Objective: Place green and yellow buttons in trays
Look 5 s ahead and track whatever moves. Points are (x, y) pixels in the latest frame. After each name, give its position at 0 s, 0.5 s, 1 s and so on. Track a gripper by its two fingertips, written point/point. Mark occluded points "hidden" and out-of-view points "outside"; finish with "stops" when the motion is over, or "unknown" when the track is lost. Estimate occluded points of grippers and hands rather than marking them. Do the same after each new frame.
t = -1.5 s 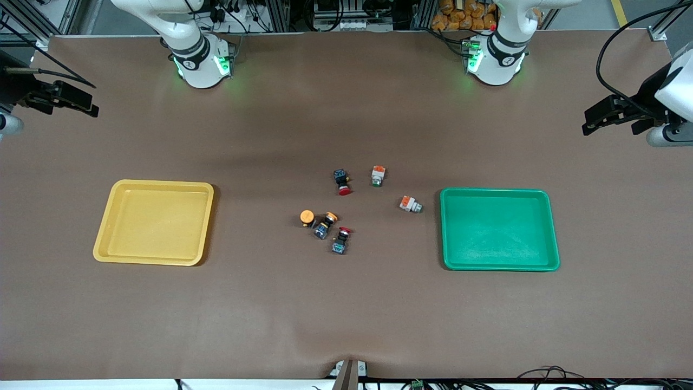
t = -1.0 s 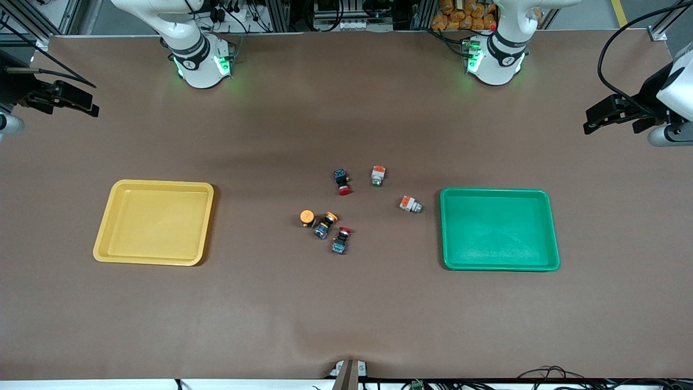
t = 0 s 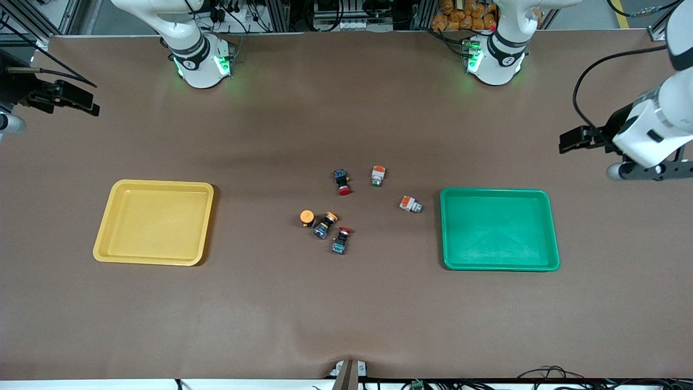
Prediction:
robot's left gripper: (562, 151)/(603, 149) (529, 168)/(569, 166) (493, 194)/(529, 191) (454, 204)/(487, 198) (430, 209)/(458, 196) (418, 214)/(442, 197) (411, 219)/(432, 201) (406, 218)/(427, 200) (402, 215)/(421, 196) (404, 210)/(416, 199) (406, 211)/(415, 203)
robot's right gripper: (56, 109)/(97, 112) (56, 109)/(98, 111) (57, 109)/(99, 111) (80, 120)/(122, 123) (145, 152)/(180, 161) (228, 190)/(255, 208) (278, 201)/(303, 218) (297, 207)/(323, 219) (295, 212)/(321, 223) (296, 215)/(321, 226) (300, 217)/(319, 225)

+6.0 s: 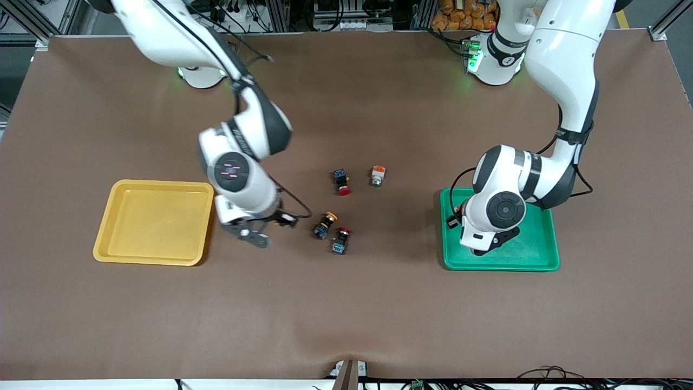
yellow-capped push button: (325, 225) (325, 225) (325, 225) (325, 225) (325, 225) (325, 225) (325, 225) (325, 225) (325, 225) (324, 225) (310, 226)
robot's left gripper: (457, 217)/(469, 210) (458, 224)/(469, 217) (458, 227)/(470, 220) (452, 230)/(477, 216) (423, 214)/(451, 201) (391, 192)/(420, 183) (370, 177)/(398, 173) (363, 169)/(390, 168) (364, 168)/(390, 168) (373, 173)/(388, 173) (380, 180)/(391, 180)
robot's right gripper: (276, 217)/(285, 221) (210, 213)/(220, 217) (133, 219)/(143, 222) (116, 212)/(140, 216) (146, 213)/(173, 219) (191, 215)/(218, 225) (261, 220)/(286, 234) (302, 217)/(326, 231) (308, 220)/(332, 233) (312, 220)/(331, 230) (313, 229)/(322, 234)

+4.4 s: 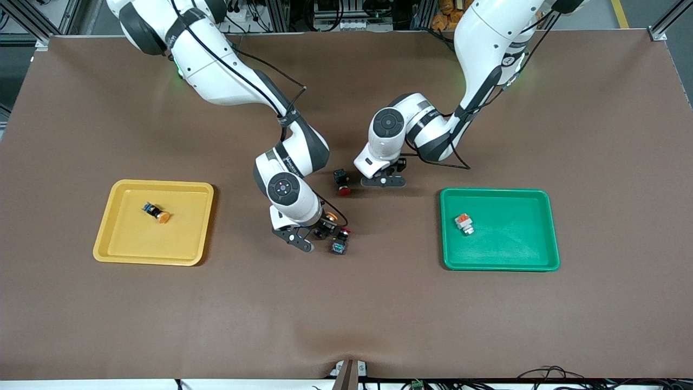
yellow-capped push button: (325, 225) (322, 225) (255, 228) (188, 229) (163, 230) (168, 231) (175, 233) stops
robot's left gripper: (371, 172)/(390, 172) (378, 177)/(389, 177) (405, 191)/(417, 191) (472, 209)/(486, 210) (502, 216)/(515, 217) (501, 222)/(514, 223) (495, 224)/(523, 225) (499, 230)/(530, 231) (517, 226)/(551, 226) (532, 215)/(570, 214) (545, 188)/(587, 186)
robot's right gripper: (311, 220)/(332, 231) (316, 228)/(324, 232) (258, 234)/(268, 240) (176, 229)/(186, 233) (157, 228)/(167, 231) (167, 228)/(177, 230) (145, 223)/(168, 228) (127, 207)/(157, 209) (108, 175)/(144, 172) (73, 143)/(114, 139) (65, 118)/(108, 115)

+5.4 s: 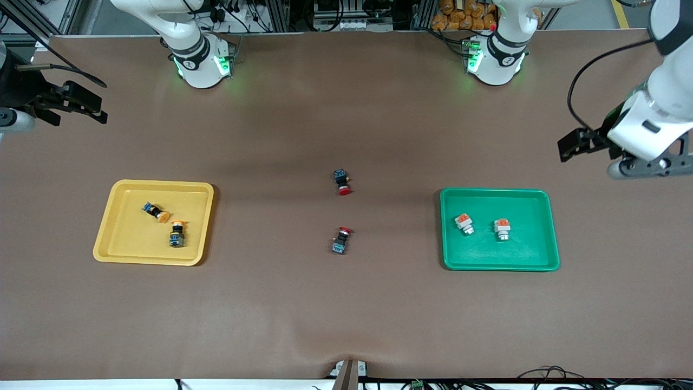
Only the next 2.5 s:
robot's left gripper: (564, 159)/(609, 156) (591, 121)/(641, 119) (604, 115)/(654, 116) (603, 115)/(653, 117) (601, 117)/(650, 119) (600, 117)/(647, 118)
robot's right gripper: (62, 122)/(105, 120) (55, 127)/(99, 125) (54, 128)/(97, 126) stops

